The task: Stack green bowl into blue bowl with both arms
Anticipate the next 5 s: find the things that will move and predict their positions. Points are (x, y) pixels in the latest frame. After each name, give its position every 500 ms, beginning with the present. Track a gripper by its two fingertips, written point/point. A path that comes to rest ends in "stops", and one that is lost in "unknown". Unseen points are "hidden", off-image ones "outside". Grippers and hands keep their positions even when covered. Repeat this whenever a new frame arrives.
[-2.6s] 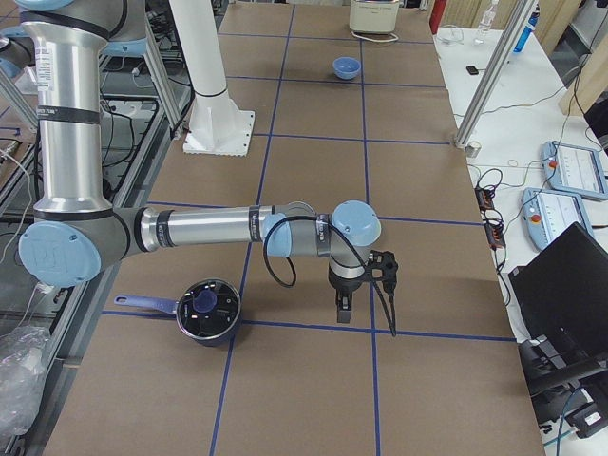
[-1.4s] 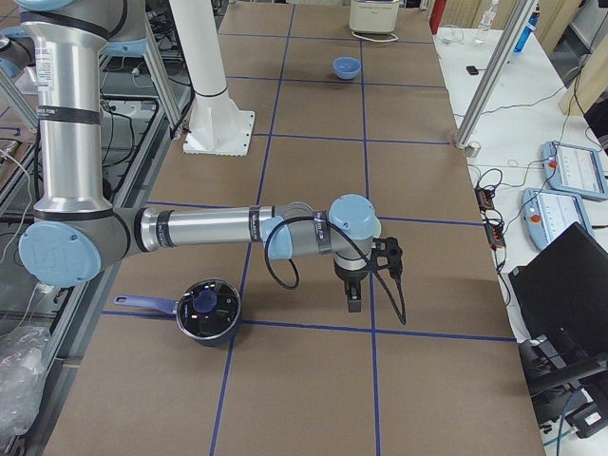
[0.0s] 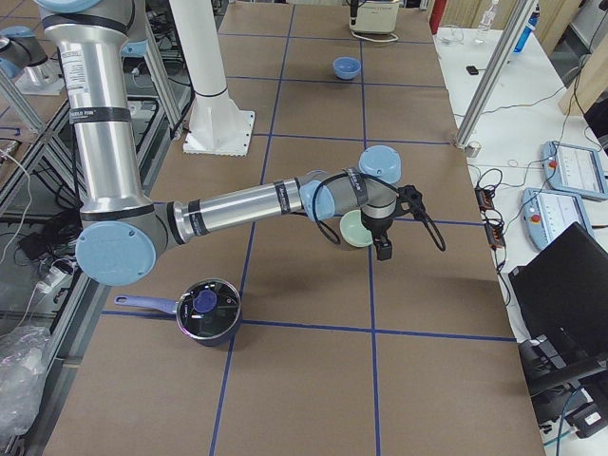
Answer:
blue bowl: (347, 68) (346, 69) (346, 70) (345, 70) (353, 72) (345, 90) (332, 113) (325, 126) stops
robot's left gripper: (354, 19)/(353, 26) (347, 47)/(344, 55) (347, 58)/(345, 65) (347, 63)/(347, 63) (354, 63)/(354, 63) (343, 89)/(343, 89) (328, 112)/(328, 113) (324, 117)/(323, 118) (324, 117)/(324, 120) (333, 103)/(333, 110) (351, 58)/(348, 67)

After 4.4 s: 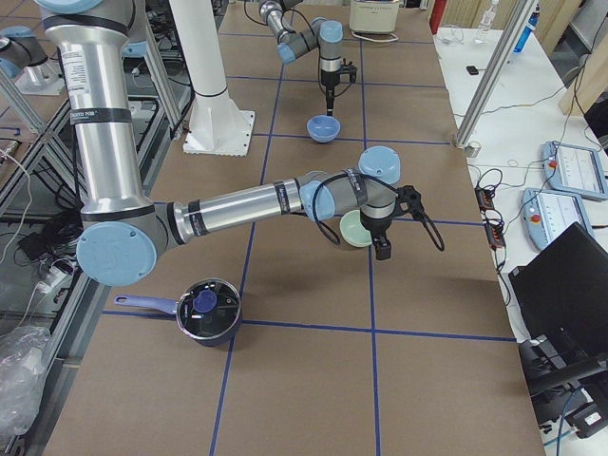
green bowl: (360, 229) (360, 229) (360, 229) (360, 229) (360, 229) (360, 229) (360, 229) (356, 197) (351, 155) (346, 113) (338, 115)
robot's left gripper: (330, 109)/(330, 115) (346, 68)/(344, 77) (360, 19)/(356, 27) outside outside outside outside outside stops
robot's right gripper: (370, 229)/(380, 256) (368, 228)/(378, 254) (364, 218)/(376, 242) (361, 215)/(372, 237) (366, 224)/(377, 245) (365, 233)/(373, 249) (368, 242)/(369, 244) (374, 233)/(374, 234) (371, 175)/(371, 176) (345, 125)/(345, 126) (326, 121)/(326, 122)

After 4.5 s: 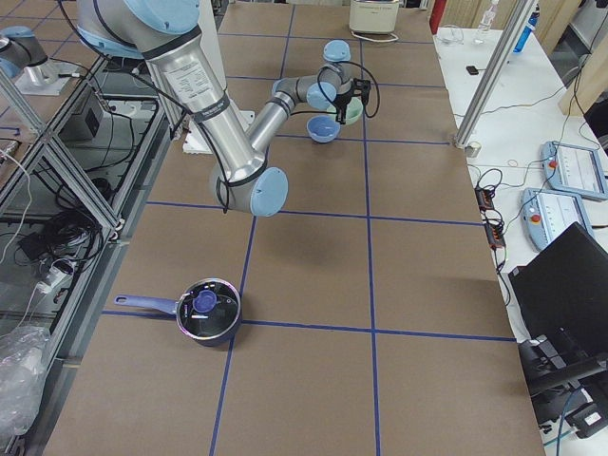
green bowl: (346, 110) (337, 115) (329, 120) (324, 123) stops
robot's right gripper: (343, 123)/(343, 124) (325, 121)/(325, 122) (322, 130)/(322, 131) (322, 133)/(322, 134) (323, 135)/(323, 136) (323, 136)/(323, 137) (331, 124)/(329, 136) (368, 132)/(367, 151) (394, 197)/(400, 221) (363, 277)/(365, 310) (342, 297)/(342, 331)

